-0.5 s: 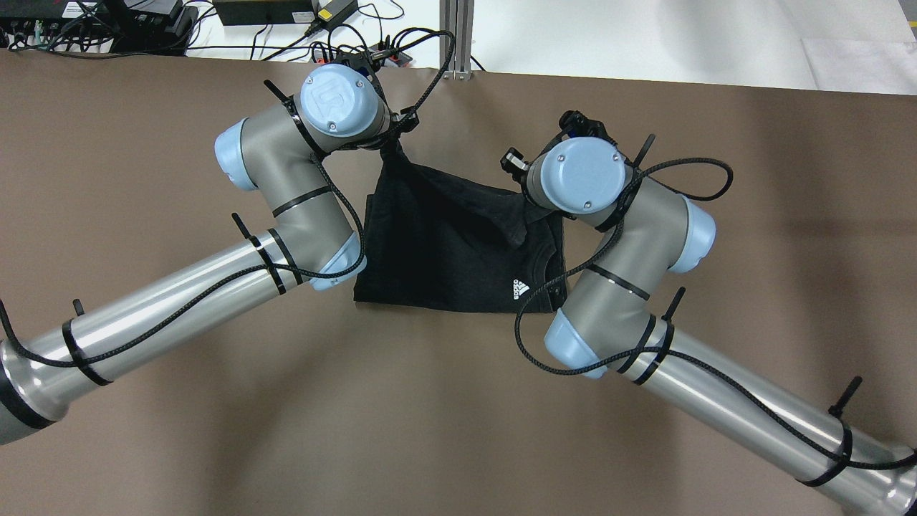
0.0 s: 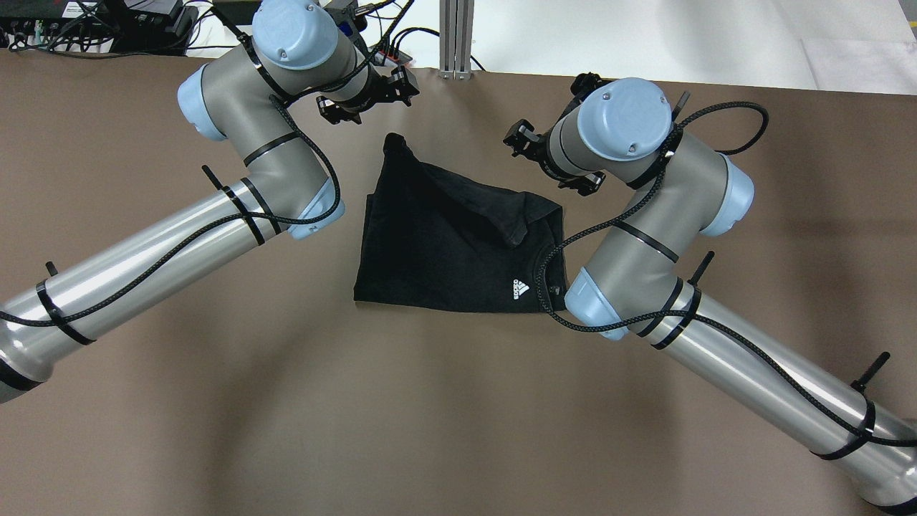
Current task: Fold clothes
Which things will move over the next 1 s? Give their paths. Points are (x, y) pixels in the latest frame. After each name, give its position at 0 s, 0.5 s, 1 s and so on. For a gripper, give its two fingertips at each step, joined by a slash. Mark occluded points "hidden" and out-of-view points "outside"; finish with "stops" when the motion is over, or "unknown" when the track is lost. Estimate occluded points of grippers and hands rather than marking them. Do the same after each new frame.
robot's left gripper: (362, 118)/(407, 102) (307, 136)/(353, 128) (133, 118)/(183, 127)
robot's right gripper: (519, 154)/(560, 183) (580, 201)/(628, 213) (759, 216)/(814, 207)

